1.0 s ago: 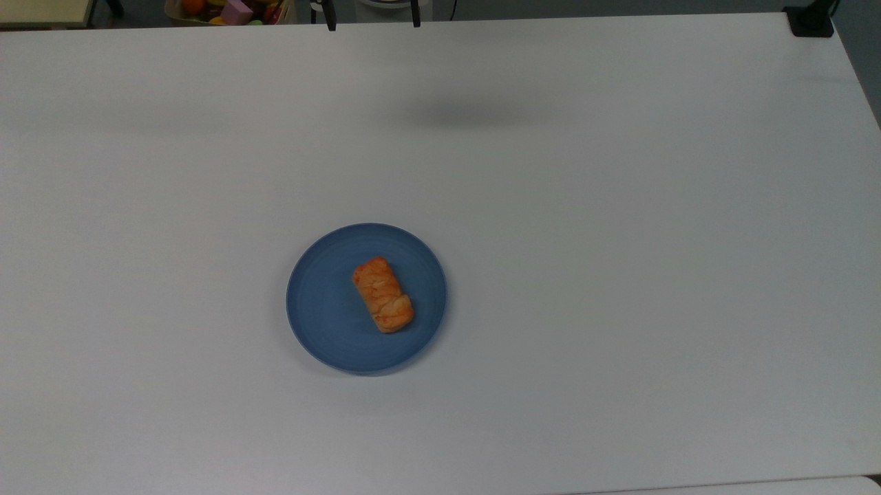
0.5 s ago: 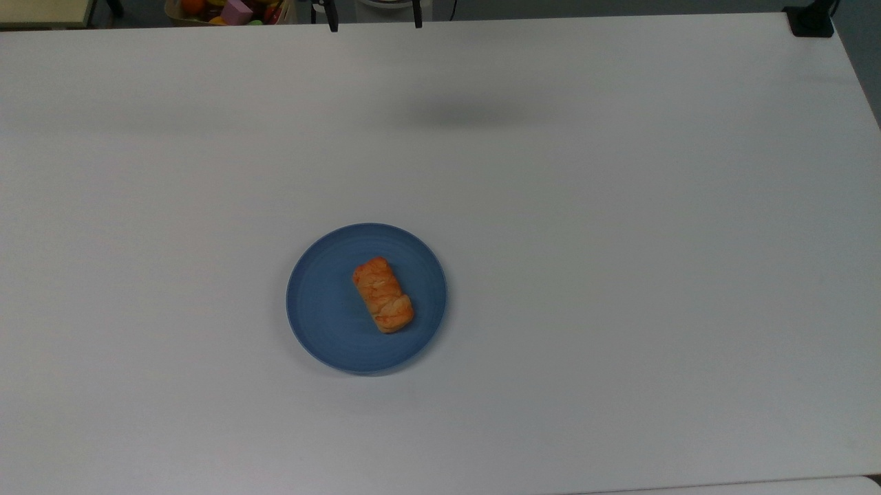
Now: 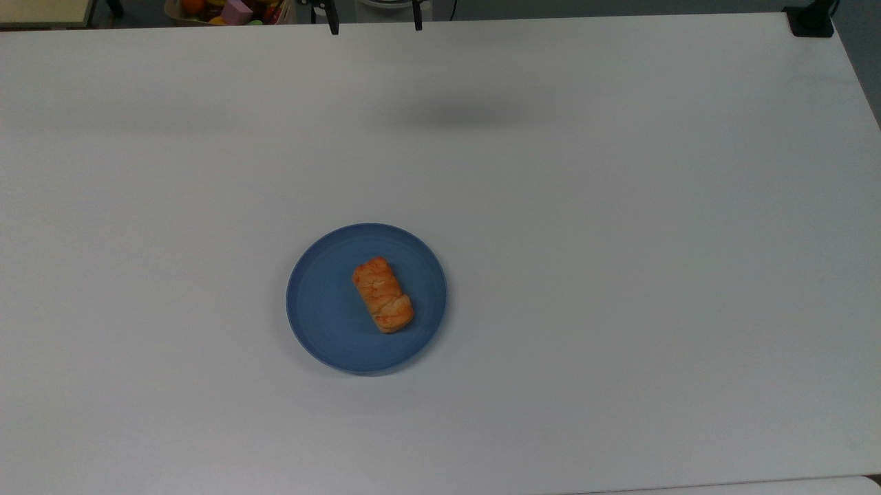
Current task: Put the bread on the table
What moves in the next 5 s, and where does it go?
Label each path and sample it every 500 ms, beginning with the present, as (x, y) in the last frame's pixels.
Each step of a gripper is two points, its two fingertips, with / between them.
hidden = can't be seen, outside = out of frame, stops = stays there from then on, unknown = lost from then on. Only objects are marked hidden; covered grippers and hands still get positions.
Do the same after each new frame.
orange-brown bread: (383, 294) (383, 294) (383, 294) (383, 294) (383, 294) (383, 295) (378, 273) (355, 203) (349, 117) (340, 101) (344, 116)
gripper: (339, 29)/(414, 25) (345, 66)/(418, 58) (325, 182)/(401, 170) (332, 256)/(401, 244) (344, 289)/(406, 277) (356, 298)/(408, 287) (374, 297)/(391, 294) (346, 212)/(364, 210) (339, 109)/(357, 106) (332, 96)/(348, 94) (336, 117)/(353, 116)

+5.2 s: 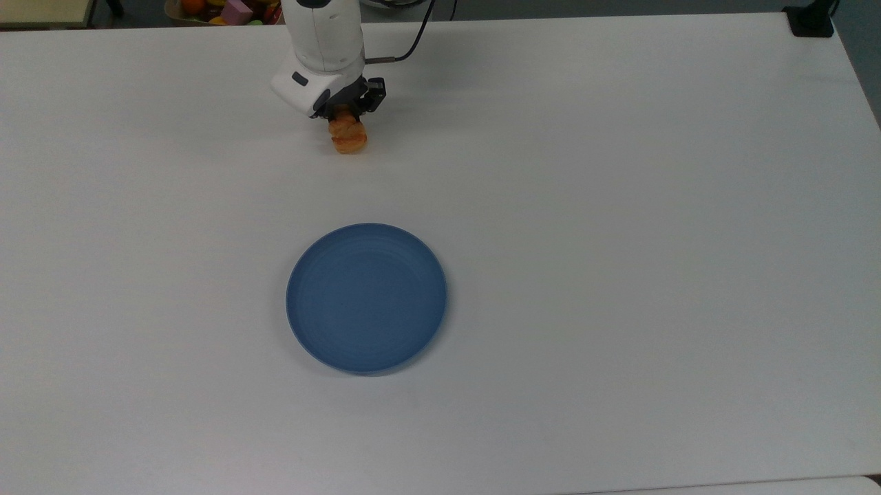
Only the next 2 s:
gripper: (334, 119)/(357, 117) (316, 107)/(371, 106) (308, 51)/(375, 51) outside (310, 20)/(389, 21)

